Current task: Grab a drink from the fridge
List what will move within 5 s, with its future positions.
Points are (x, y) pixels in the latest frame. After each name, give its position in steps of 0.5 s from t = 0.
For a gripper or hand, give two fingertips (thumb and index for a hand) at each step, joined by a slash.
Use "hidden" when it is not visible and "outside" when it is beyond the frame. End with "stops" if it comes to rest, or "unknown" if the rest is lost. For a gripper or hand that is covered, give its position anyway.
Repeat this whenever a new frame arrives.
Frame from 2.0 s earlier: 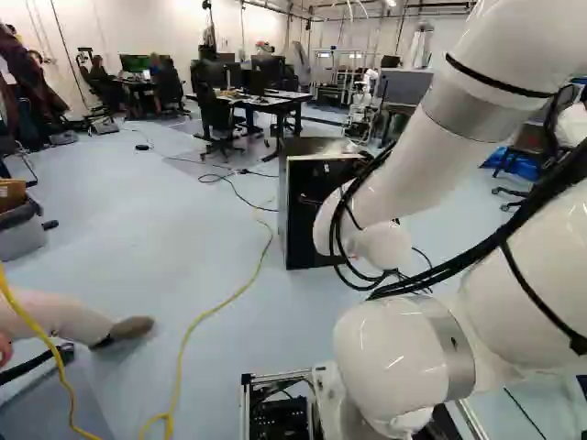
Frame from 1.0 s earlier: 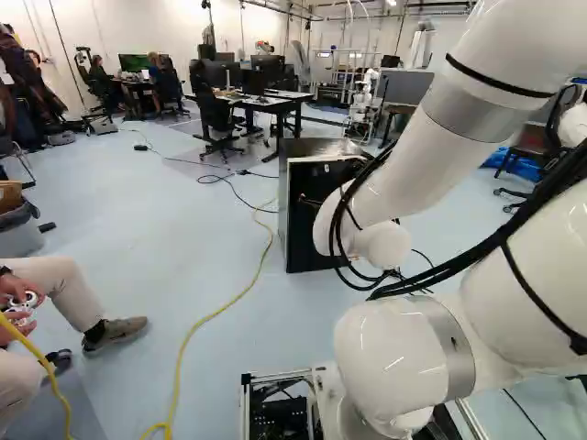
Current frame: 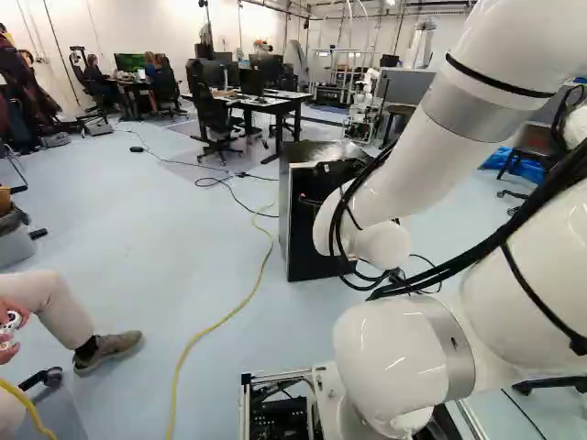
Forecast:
black mini fridge door: (328, 220) (331, 224) (335, 228) (338, 232) (343, 235) (348, 238) (354, 241) stops
human hand (with watch) on the left: (5, 323)/(23, 323) (2, 334)/(17, 335) (0, 347)/(12, 351) (0, 358)/(7, 364) (0, 372)/(4, 377) (0, 382)/(3, 388) (0, 394)/(2, 401) outside outside (1, 404)/(16, 412) (14, 418)/(48, 410)
human hand on the right: (9, 337)/(19, 346) (3, 357)/(13, 360) (0, 372)/(8, 376) (0, 387)/(4, 390) outside outside outside outside outside outside outside
robot's right gripper: (303, 197)/(343, 196) (303, 197)/(343, 196) (303, 197)/(343, 196) (303, 197)/(343, 196) (303, 197)/(343, 196) (303, 197)/(343, 196) (303, 197)/(343, 196) (303, 197)/(343, 196) (301, 193)/(340, 193) (298, 186)/(338, 188) (297, 189)/(336, 192)

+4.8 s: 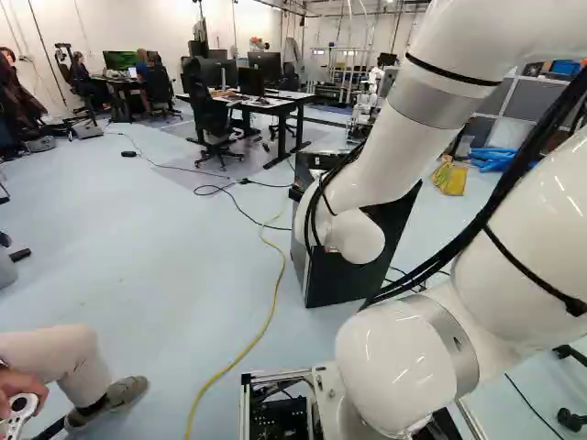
human hand (with watch) on the left: (5, 416)/(39, 411) (29, 421)/(63, 410) (35, 422)/(68, 413) (40, 423)/(73, 415) (40, 423)/(73, 415) (40, 423)/(73, 415) (40, 423)/(74, 415) (40, 424)/(74, 415) (37, 425)/(74, 415) (36, 426)/(74, 416) (33, 429)/(74, 417)
robot's right gripper: (297, 187)/(337, 190) (296, 192)/(335, 196) (297, 196)/(335, 201) (297, 200)/(335, 206) (298, 203)/(335, 209) (300, 202)/(336, 210) (304, 197)/(339, 207) (313, 194)/(346, 207) stops

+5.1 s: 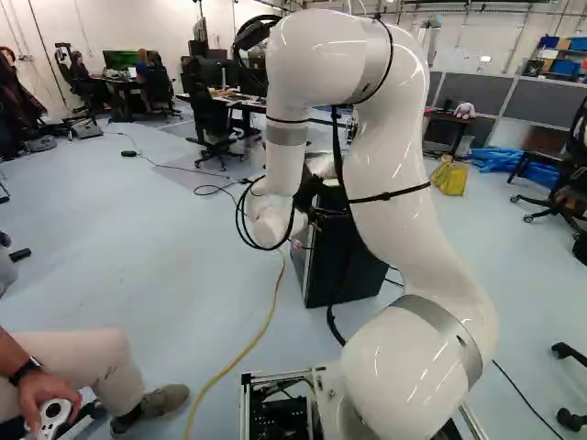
black mini fridge door: (357, 241) (357, 241) (357, 241) (360, 246) (362, 251) (365, 256) (367, 259) (371, 262) (375, 266) (385, 271) (398, 275)
human hand (with watch) on the left: (35, 429)/(74, 416) (30, 430)/(73, 416) (28, 432)/(72, 417) (27, 432)/(72, 417) stops
robot's right gripper: (317, 194)/(348, 210) (319, 195)/(350, 211) (321, 196)/(351, 212) (324, 198)/(354, 215) (328, 203)/(359, 220) (333, 208)/(366, 226) (342, 211)/(377, 230) (353, 216)/(389, 235) (367, 223)/(405, 245) (387, 230)/(425, 257) (410, 238)/(446, 271)

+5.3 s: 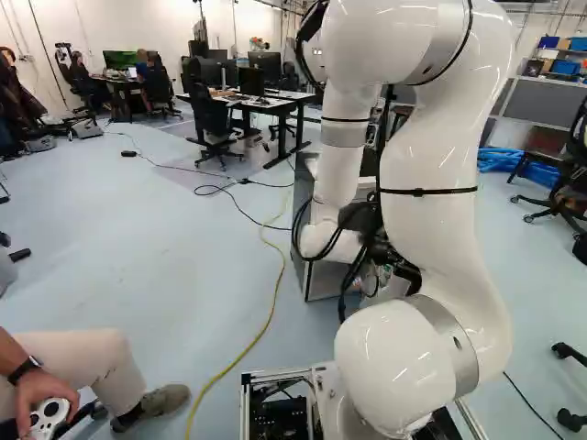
black mini fridge door: (408, 277) (419, 275) (430, 274) (441, 271) (448, 266) stops
bottle with green label: (384, 277) (397, 277) (410, 276) (422, 276) (431, 277) stops
robot's right gripper: (426, 244)/(459, 280) (448, 248)/(474, 288) (469, 249)/(486, 291) (492, 251)/(499, 292) (510, 252)/(511, 292) (503, 254)/(510, 296) (477, 243)/(504, 284) (441, 233)/(483, 265) (409, 222)/(452, 245) (382, 219)/(423, 236) (357, 225)/(396, 235)

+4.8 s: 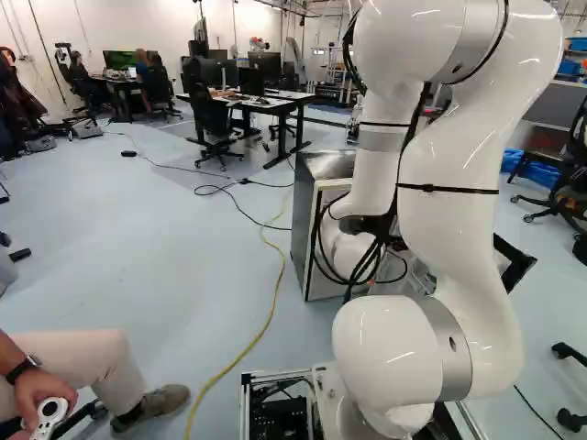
human hand (with watch) on the left: (31, 428)/(71, 413) (34, 427)/(72, 413) (38, 424)/(72, 413) (36, 427)/(72, 413) (39, 425)/(74, 413) (44, 423)/(77, 411) (48, 420)/(82, 408) (60, 423)/(95, 406) (73, 428)/(111, 402) (75, 414)/(114, 398) (71, 414)/(113, 395)
human hand on the right: outside outside outside outside outside outside (43, 434)/(65, 438) (55, 432)/(85, 438) (68, 434)/(103, 436) (76, 428)/(108, 430) (72, 424)/(106, 428)
robot's right gripper: (367, 223)/(406, 235) (349, 228)/(386, 237) (351, 229)/(388, 238) (360, 226)/(396, 236) (378, 226)/(414, 241) (393, 227)/(428, 246) (404, 230)/(437, 252) (408, 229)/(438, 253) (411, 226)/(440, 250) (419, 225)/(446, 250) (421, 226)/(448, 251)

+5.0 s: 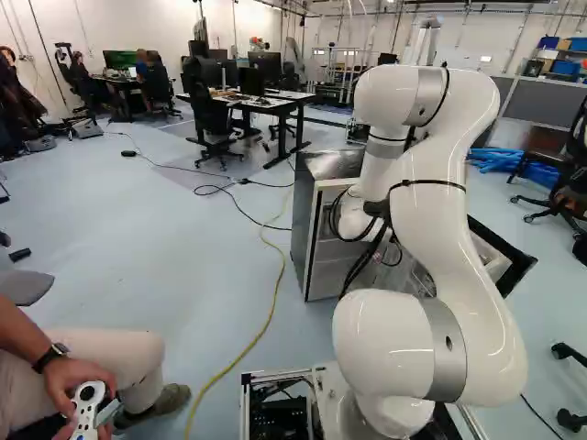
human hand (with watch) on the left: (71, 414)/(113, 395) (64, 416)/(111, 395) (66, 411)/(110, 394) (70, 405)/(110, 394) (73, 398)/(110, 394) (76, 393)/(110, 393) (75, 393)/(110, 393) (69, 405)/(110, 393) stops
human hand on the right: (72, 424)/(106, 428) (72, 423)/(105, 428) (71, 423)/(104, 428) (71, 422)/(104, 428) (71, 422)/(104, 427) (72, 422)/(104, 427) (72, 422)/(104, 427) (72, 421)/(104, 427) (69, 424)/(105, 427) (61, 438)/(108, 424) (61, 438)/(108, 424)
robot's right gripper: (421, 226)/(448, 251) (422, 226)/(450, 251) (429, 230)/(459, 256) (429, 231)/(459, 256) (426, 229)/(457, 254) (428, 230)/(456, 252) (431, 232)/(454, 250) (435, 234)/(452, 247) (436, 235)/(448, 244) stops

